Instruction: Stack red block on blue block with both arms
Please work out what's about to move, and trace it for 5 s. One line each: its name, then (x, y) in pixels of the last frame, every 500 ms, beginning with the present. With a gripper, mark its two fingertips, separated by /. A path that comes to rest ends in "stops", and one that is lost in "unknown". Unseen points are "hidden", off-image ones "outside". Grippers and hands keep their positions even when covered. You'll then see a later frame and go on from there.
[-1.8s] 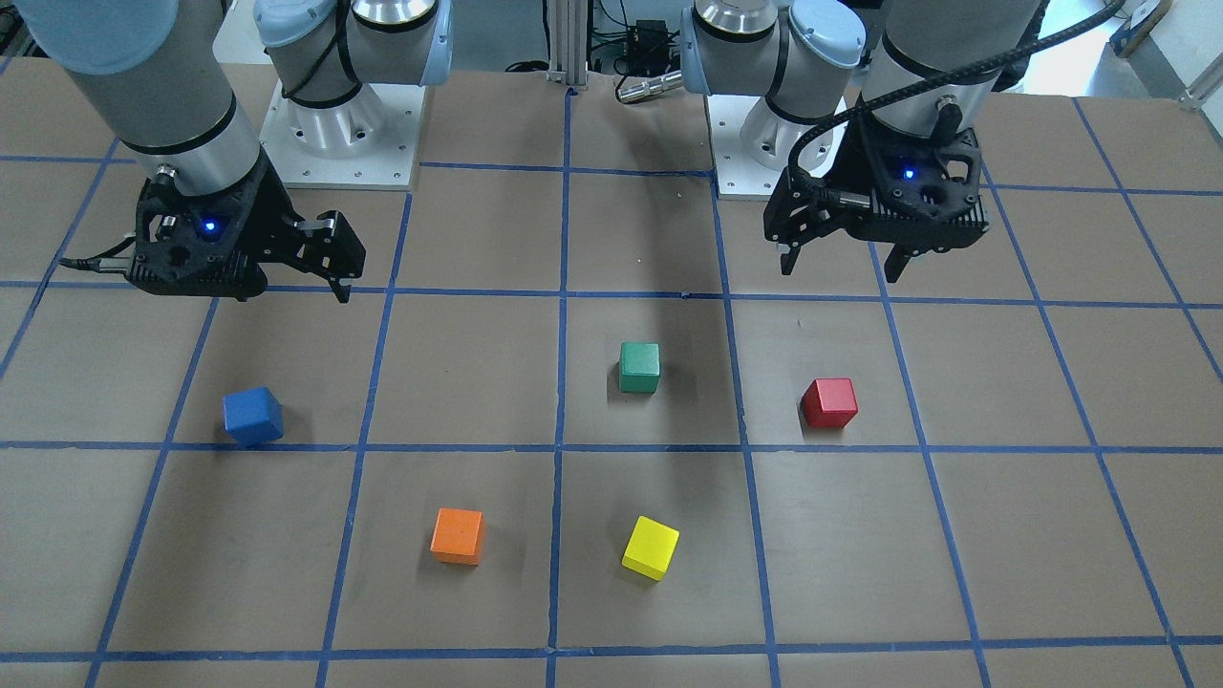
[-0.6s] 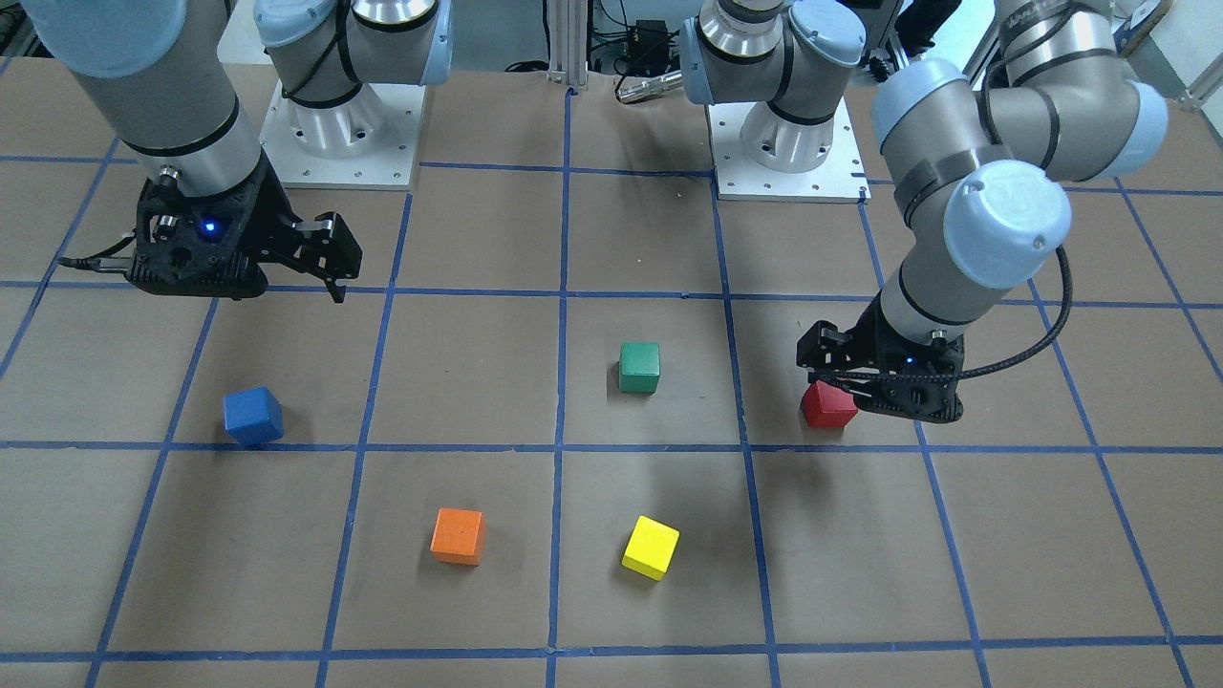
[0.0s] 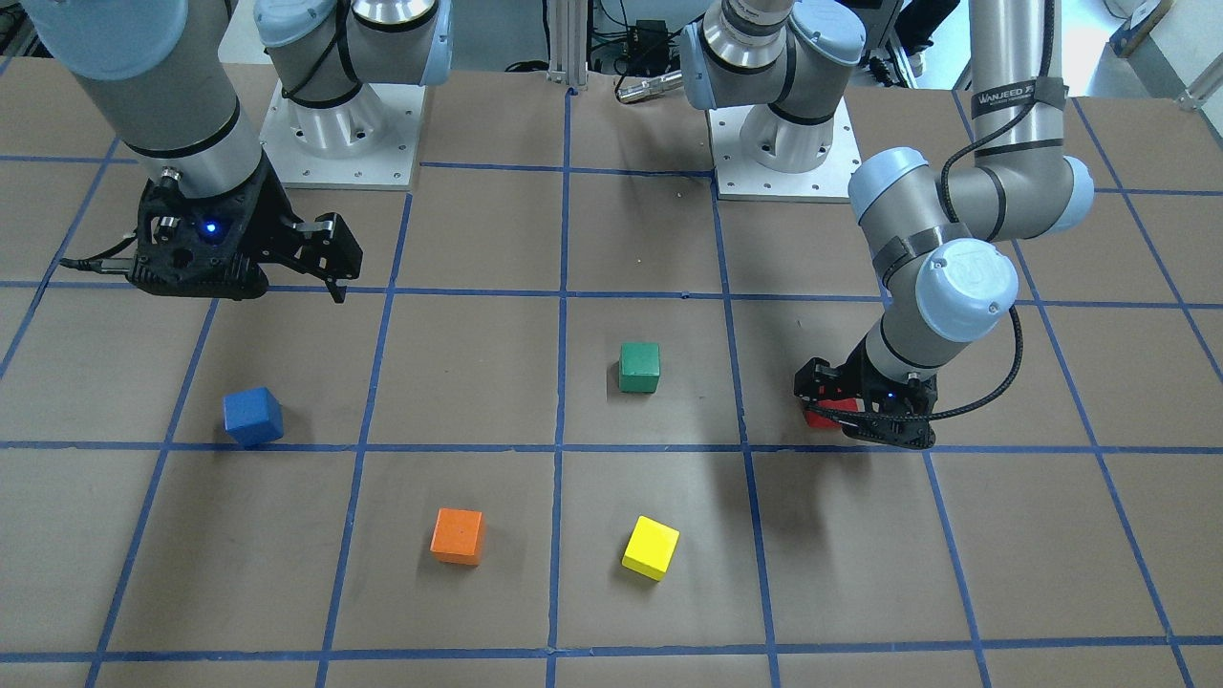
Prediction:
red block: (829, 401) (825, 406) (814, 411) (700, 420) (585, 429) (562, 440) (553, 451) stops
robot's left gripper: (874, 427)/(806, 416) (858, 425)/(799, 420) (829, 434)/(790, 430) (708, 454)/(665, 446) (593, 456)/(550, 449) (571, 463)/(529, 456) (607, 464)/(532, 451) (718, 430)/(637, 413) (849, 329)/(758, 308) (893, 292)/(798, 273) (885, 295)/(791, 275)
robot's right gripper: (340, 298)/(248, 295) (341, 297)/(249, 295) (341, 297)/(249, 295) (341, 298)/(249, 295) (342, 298)/(250, 295) (342, 298)/(250, 295) (340, 298)/(248, 295) (340, 296)/(246, 293) (374, 334)/(283, 336) (461, 368)/(373, 381) (531, 397)/(453, 421)

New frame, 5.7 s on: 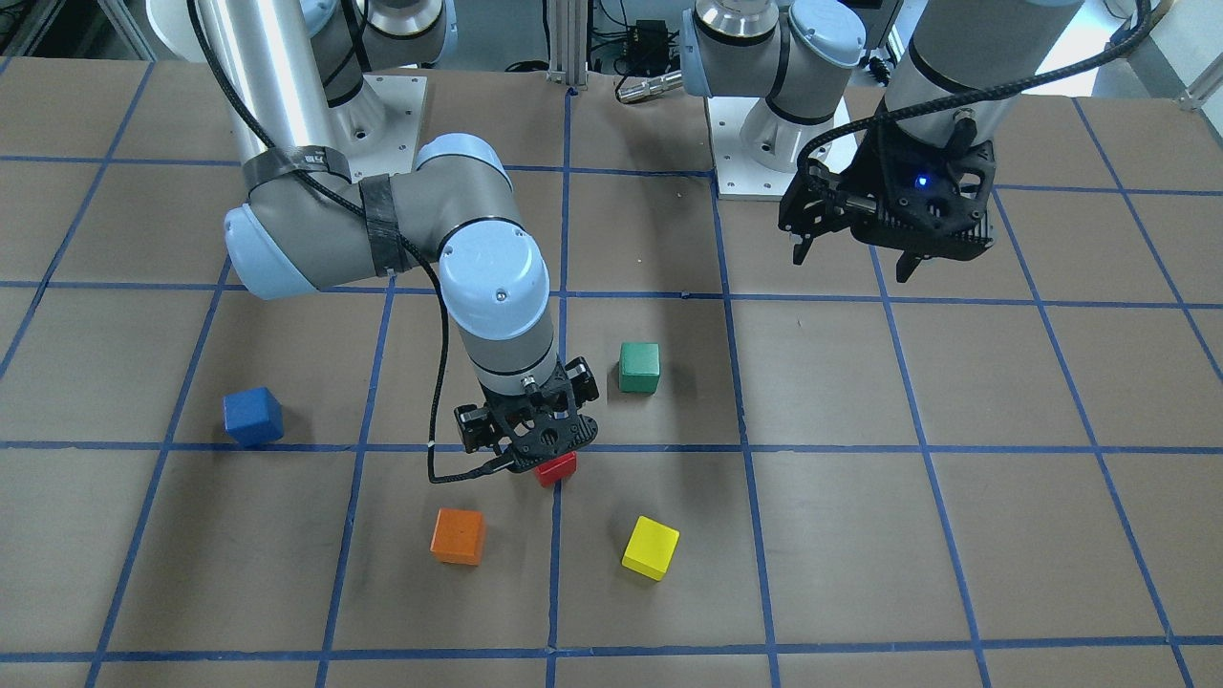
red block: (550, 455) (550, 455) (550, 455) (512, 443) (438, 420) (364, 397) (297, 393) (233, 394) (222, 398) stops
robot's right gripper: (569, 415)/(500, 444) (579, 423)/(515, 453) (581, 431)/(517, 460) (570, 437)/(528, 455) (555, 424)/(515, 439) (416, 390)/(367, 399) (296, 368)/(245, 377) (253, 374)/(204, 385) (247, 388)/(199, 401) stops

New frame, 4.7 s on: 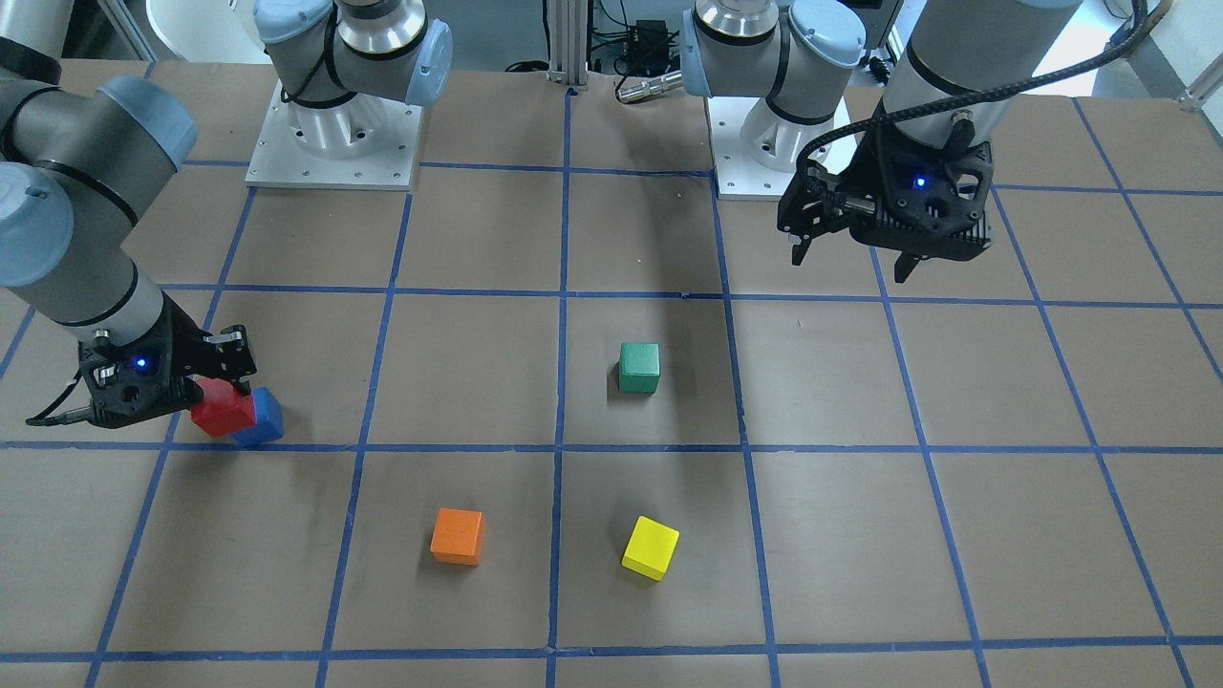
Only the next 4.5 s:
robot's right gripper: (246, 391)/(200, 405) (251, 386)/(206, 400) (254, 388)/(209, 402) (253, 389)/(208, 402) (255, 389)/(209, 403) (262, 379)/(184, 401) (249, 345)/(166, 359) (310, 308)/(218, 316) (343, 266)/(248, 270) (342, 262)/(247, 266)

